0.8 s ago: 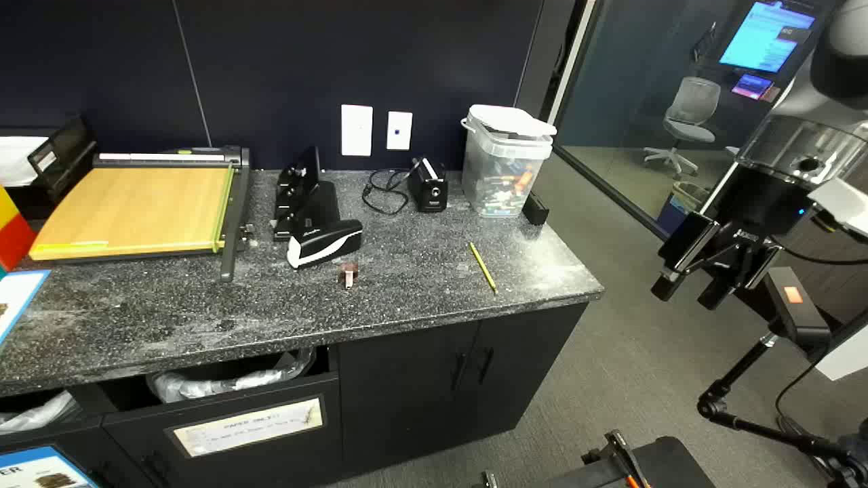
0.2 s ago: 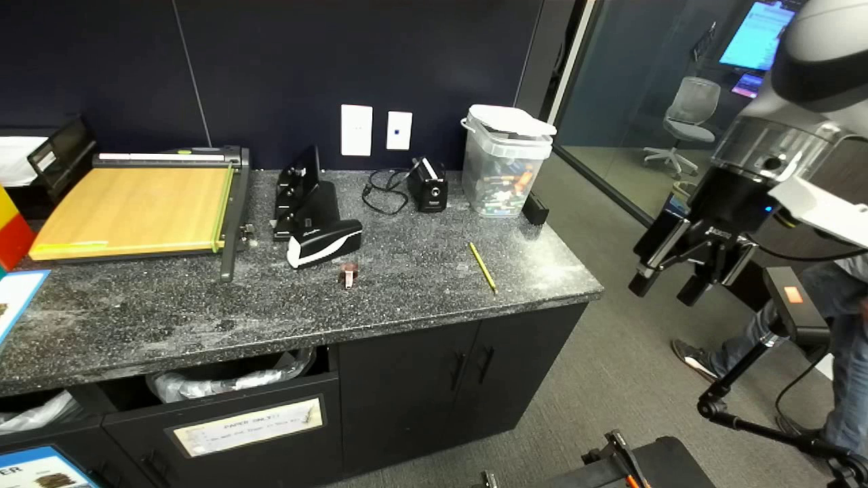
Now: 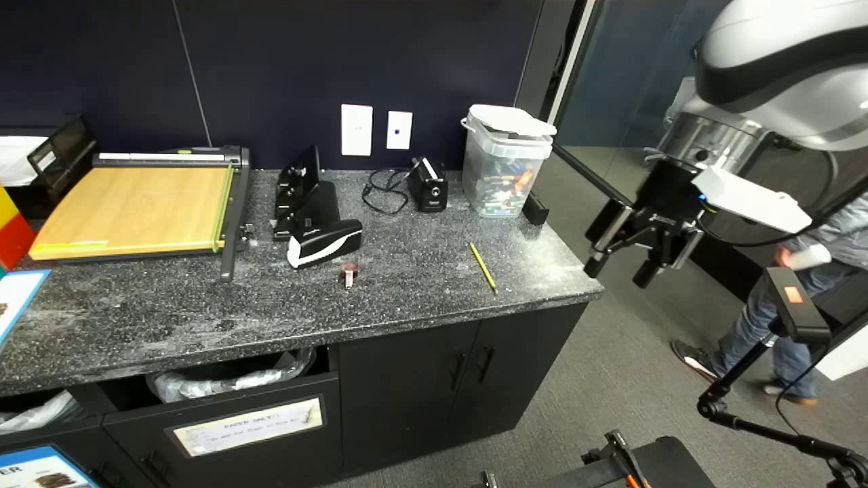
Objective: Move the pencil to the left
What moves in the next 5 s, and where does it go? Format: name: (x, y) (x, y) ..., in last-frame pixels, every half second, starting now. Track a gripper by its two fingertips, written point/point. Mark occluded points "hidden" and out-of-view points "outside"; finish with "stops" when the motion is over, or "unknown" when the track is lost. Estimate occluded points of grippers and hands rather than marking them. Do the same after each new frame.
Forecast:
yellow pencil: (483, 267) (483, 267) (483, 267) (483, 267) (483, 267) (483, 267) (483, 267) (483, 267) (483, 252) (480, 212) (470, 223)
gripper: (641, 284)/(595, 276) (569, 237)/(527, 229) (530, 220)/(493, 214) (512, 237)/(477, 236) (502, 250)/(469, 249) (499, 257)/(465, 256) (494, 260)/(467, 259) (486, 260)/(478, 260) (485, 254)/(482, 254) (482, 197)/(478, 197) (470, 222)/(467, 222)

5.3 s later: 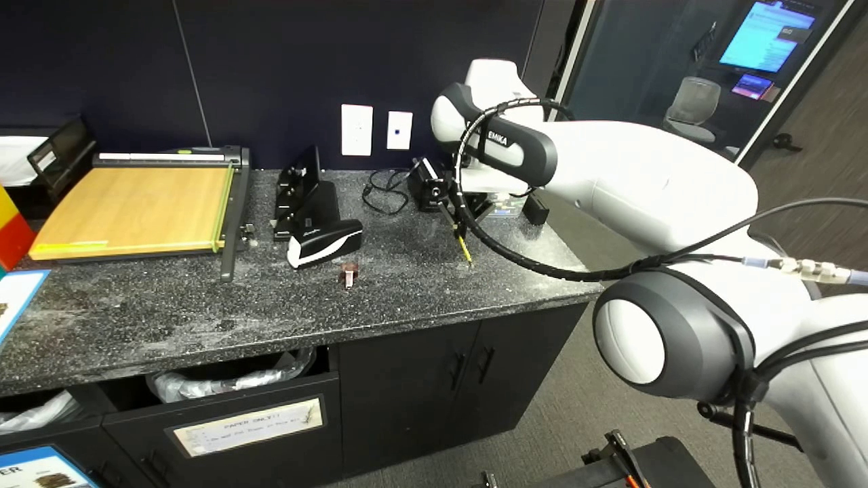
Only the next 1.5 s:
yellow pencil: (461, 240) (437, 261) (419, 277) (414, 282)
gripper: (462, 236)/(459, 236) (436, 255)/(433, 256) (419, 269)/(416, 270) (424, 264)/(405, 266)

